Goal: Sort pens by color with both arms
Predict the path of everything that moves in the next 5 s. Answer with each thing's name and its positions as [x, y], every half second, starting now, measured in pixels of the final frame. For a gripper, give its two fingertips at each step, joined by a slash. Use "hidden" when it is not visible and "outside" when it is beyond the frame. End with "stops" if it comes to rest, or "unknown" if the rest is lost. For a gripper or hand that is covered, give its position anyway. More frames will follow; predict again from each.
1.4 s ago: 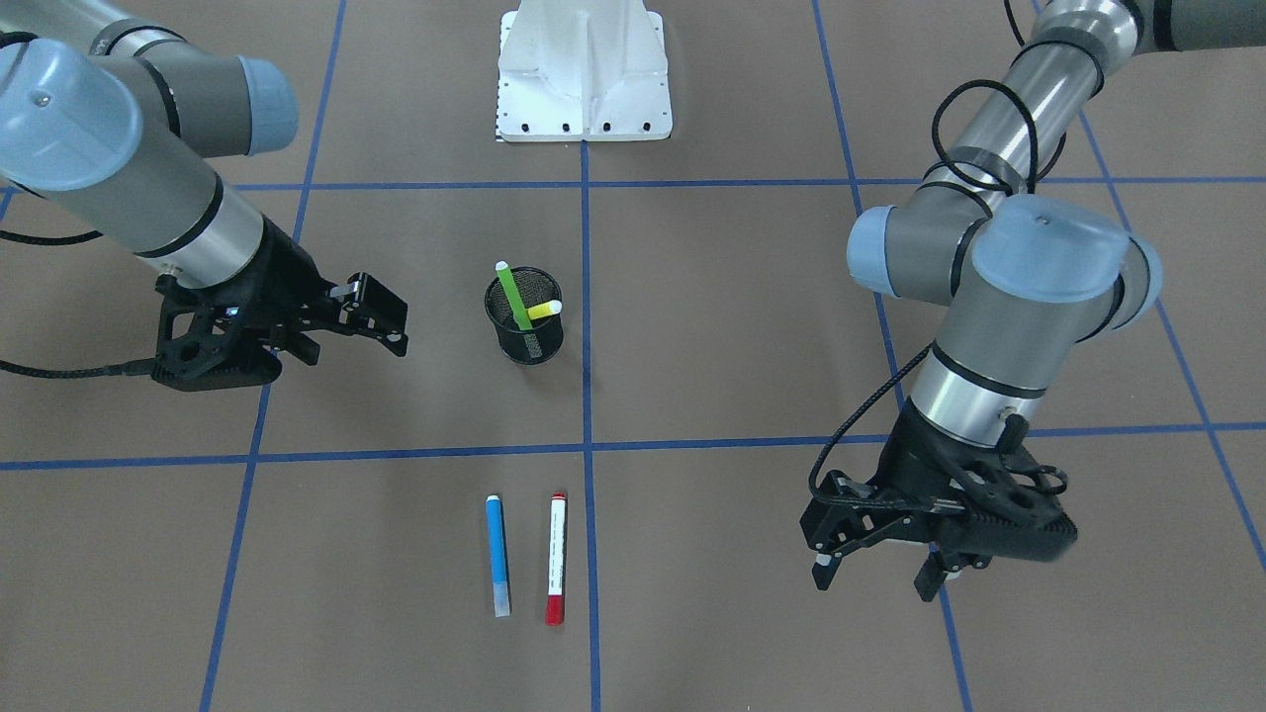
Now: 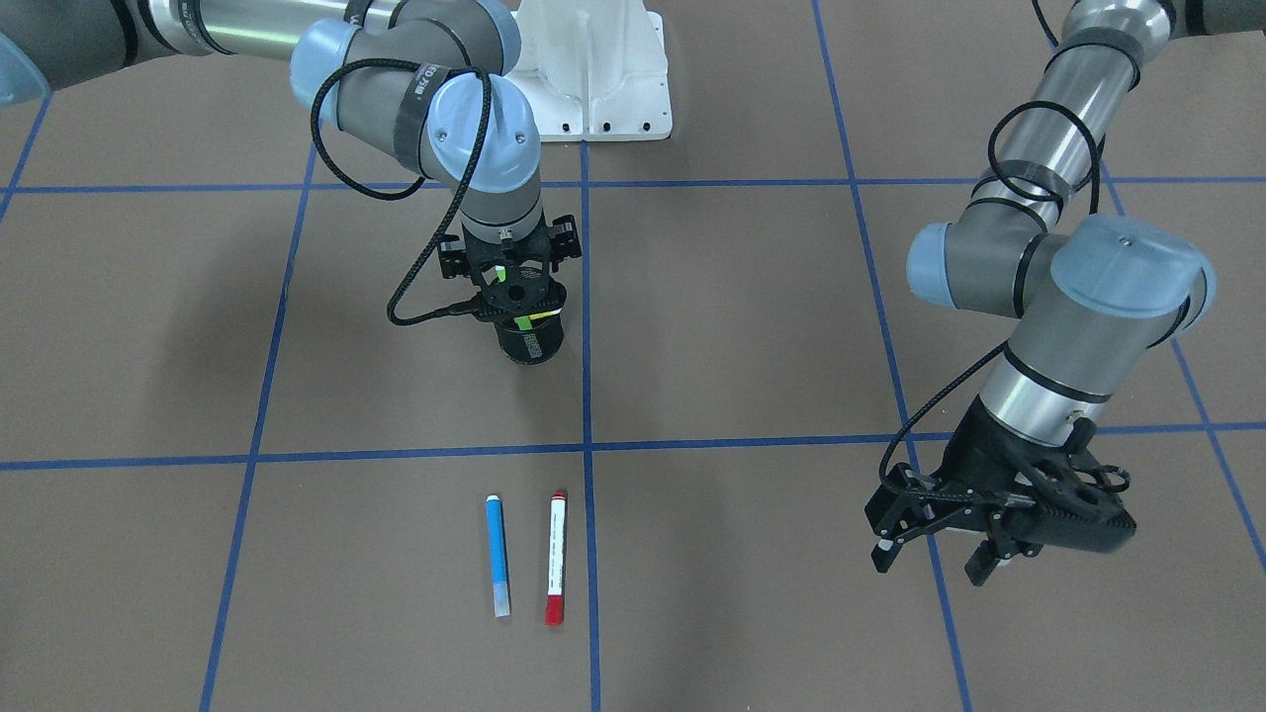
green pen: [518, 311] [518, 311] [518, 311] [518, 311] [518, 308] [518, 303] [514, 293] [506, 278] [529, 362] [558, 468] [582, 517]
robot's right gripper: [551, 266]/[479, 279] [536, 269]/[480, 280] [515, 275]/[483, 282] [512, 272]/[483, 279] [514, 270]/[490, 275] [513, 266]/[499, 270] [512, 247]/[497, 251] [498, 223]/[483, 227] [499, 260]/[482, 265] [558, 408]/[541, 410] [591, 512]/[573, 513]

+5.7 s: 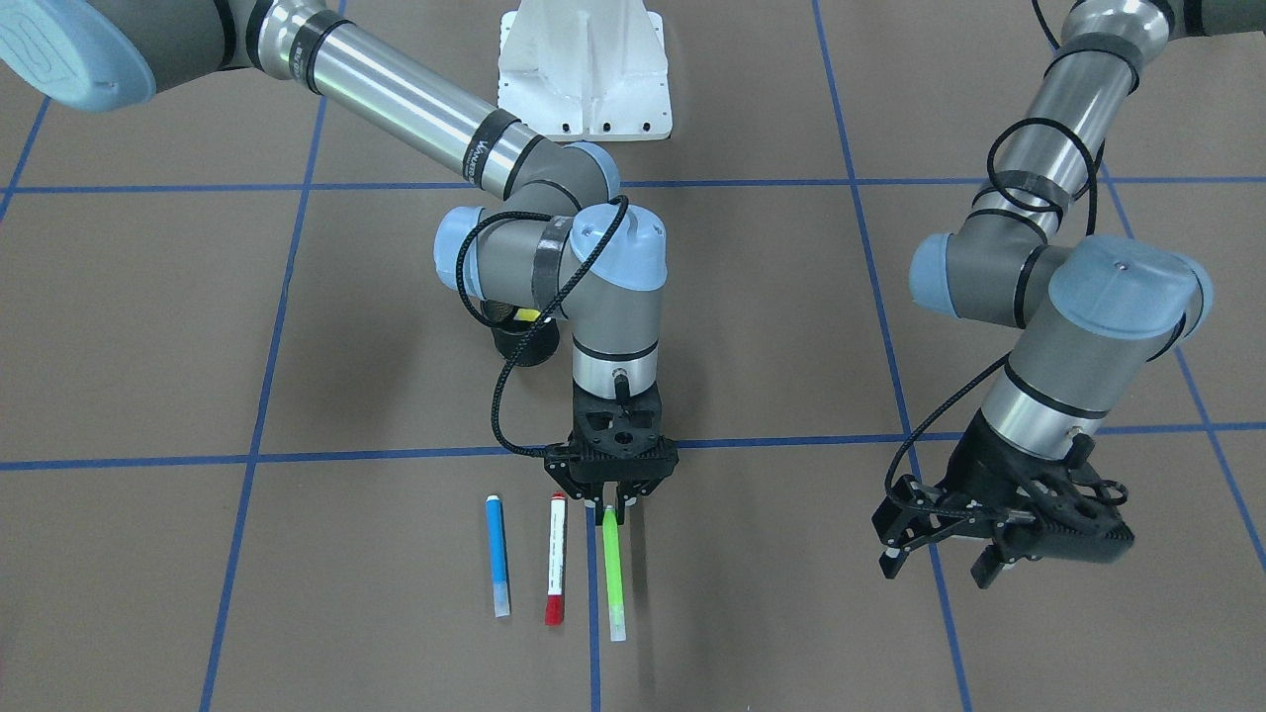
robot's left gripper: [972, 582]/[887, 572] [974, 583]/[888, 573] [973, 584]/[888, 574] [929, 577]/[843, 561] [803, 491]/[726, 459] [678, 384]/[599, 356] [607, 282]/[519, 276] [574, 299]/[490, 308] [582, 308]/[503, 320] [590, 312]/[513, 322] [593, 317]/[517, 325]
robot's right gripper: [616, 521]/[600, 522] [613, 534]/[597, 535] [643, 526]/[593, 532] [644, 530]/[552, 542] [536, 537]/[431, 535] [405, 536]/[300, 532] [381, 530]/[278, 526] [378, 522]/[276, 519] [335, 518]/[234, 520] [246, 510]/[146, 515] [222, 452]/[117, 460]

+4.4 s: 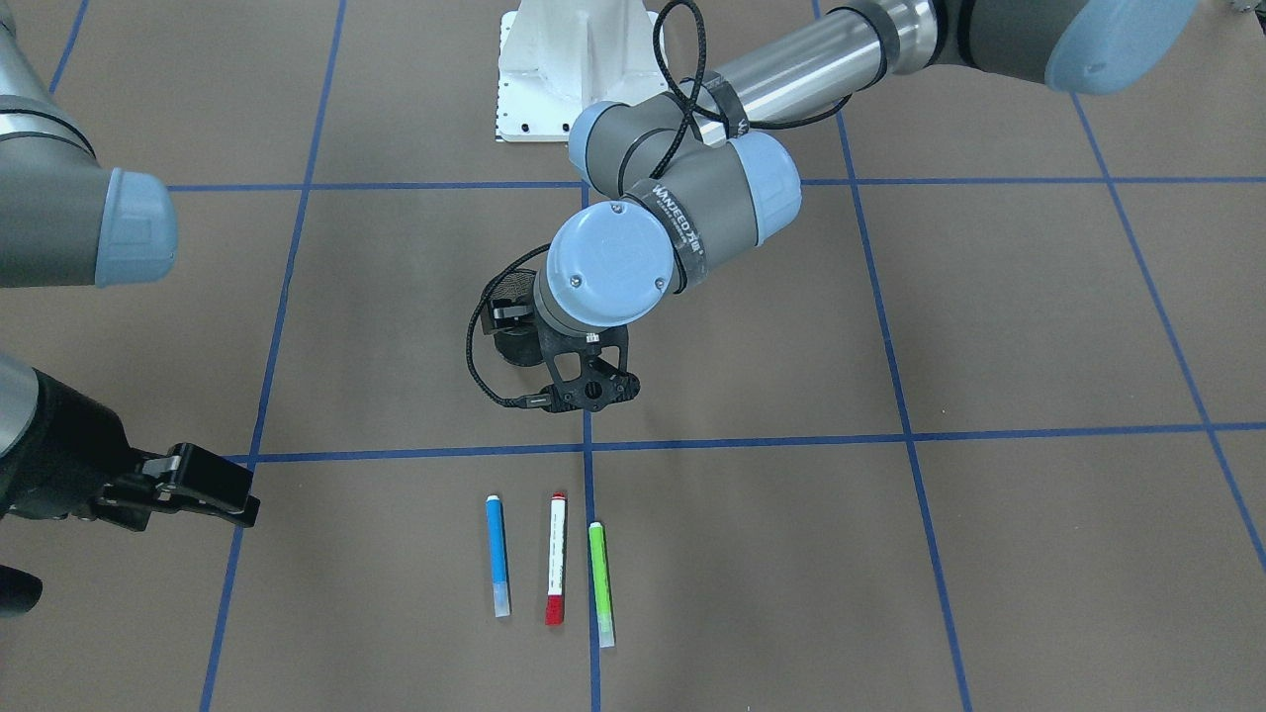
robot's left gripper: [588, 312]/[511, 322] [593, 316]/[517, 325] [585, 318]/[520, 326] [571, 317]/[526, 322] [570, 318]/[528, 322] [565, 318]/[528, 322] [562, 324]/[527, 327] [556, 323]/[529, 325] stops
robot's right gripper: [253, 515]/[153, 519] [224, 458]/[120, 465] [215, 444]/[110, 452] stops

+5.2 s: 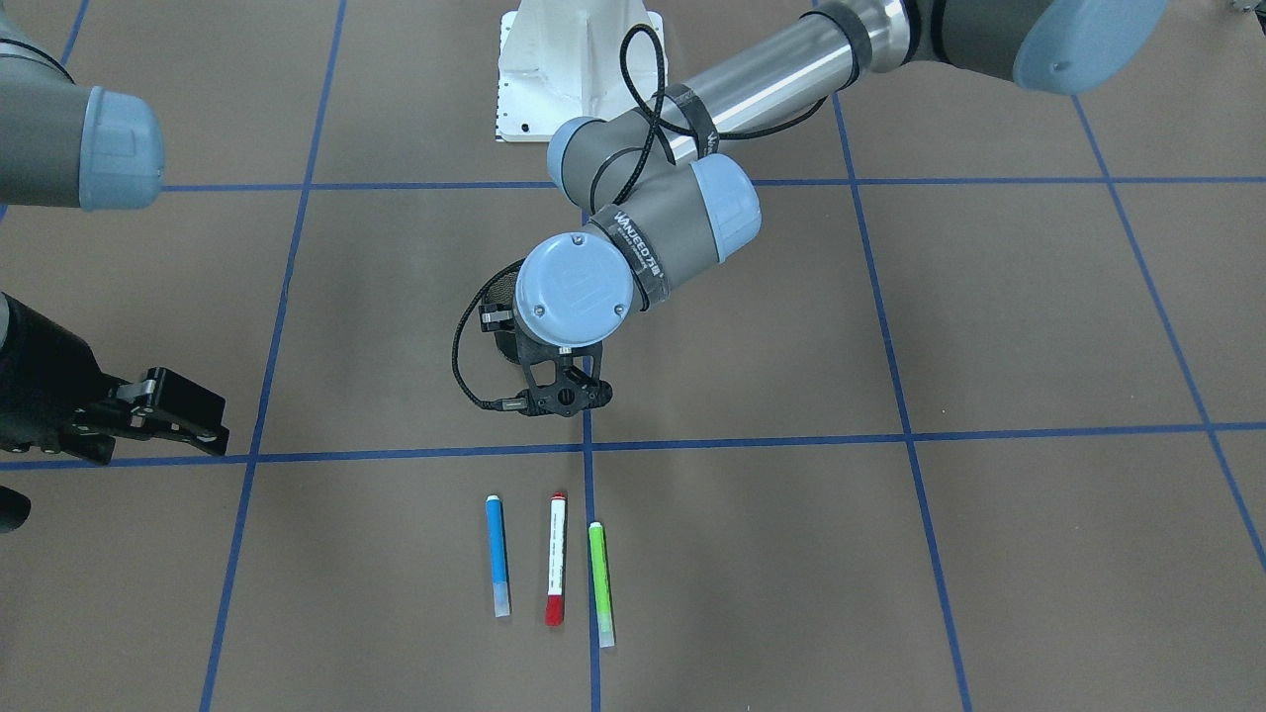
yellow pen: hidden hidden hidden [536, 319] [596, 454] [647, 558] [678, 590] [710, 623] [704, 614] [690, 595] [684, 587]
robot's left gripper: [545, 316]/[531, 318] [531, 295]/[516, 296] [518, 265]/[501, 265] [560, 297]/[541, 296] [613, 408]/[592, 408] [677, 517]/[656, 518] [703, 555]/[684, 559] [725, 571]/[707, 575] [715, 562]/[699, 567] [706, 558]/[688, 562] [721, 548]/[660, 564]

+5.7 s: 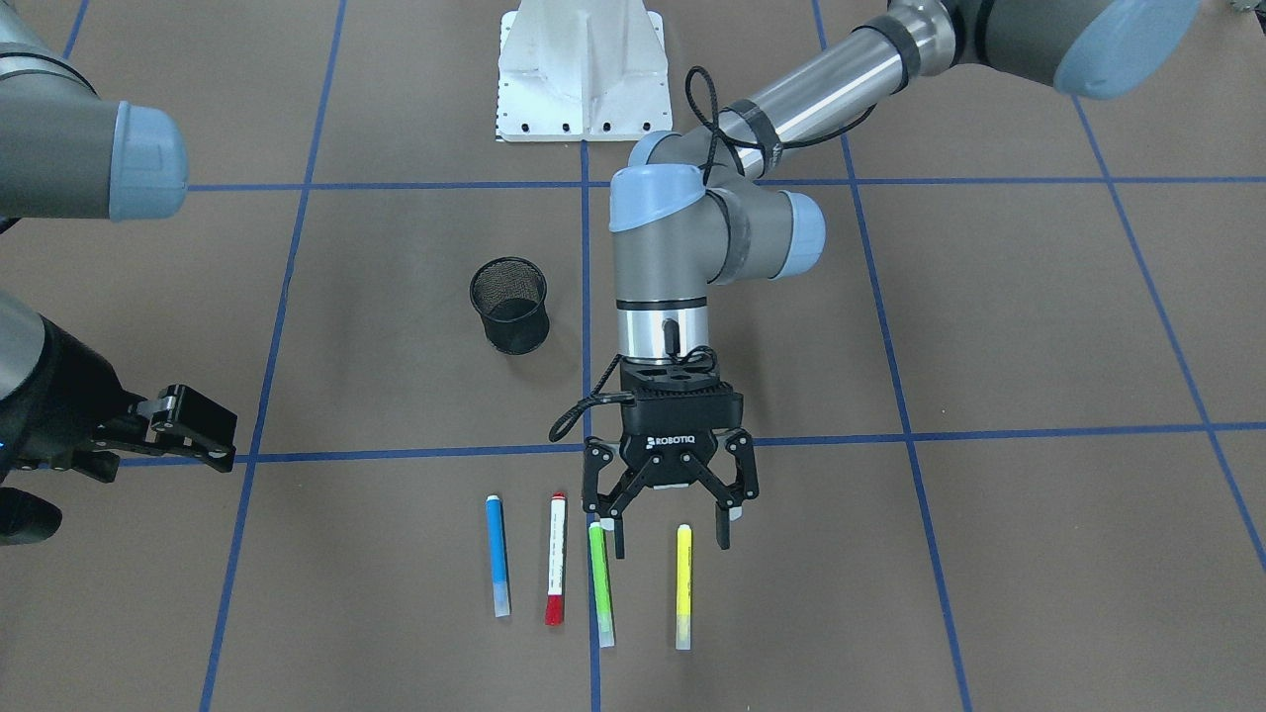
robot's left gripper: [722, 548]/[627, 556] [891, 557]/[793, 559] [1082, 484]/[986, 473] outside/[1196, 430] outside/[1242, 401] outside/[1264, 369] outside outside stops
robot's right gripper: [227, 462]/[118, 472] [214, 466]/[105, 477] [189, 464]/[89, 476] [50, 449]/outside outside outside outside outside outside outside outside

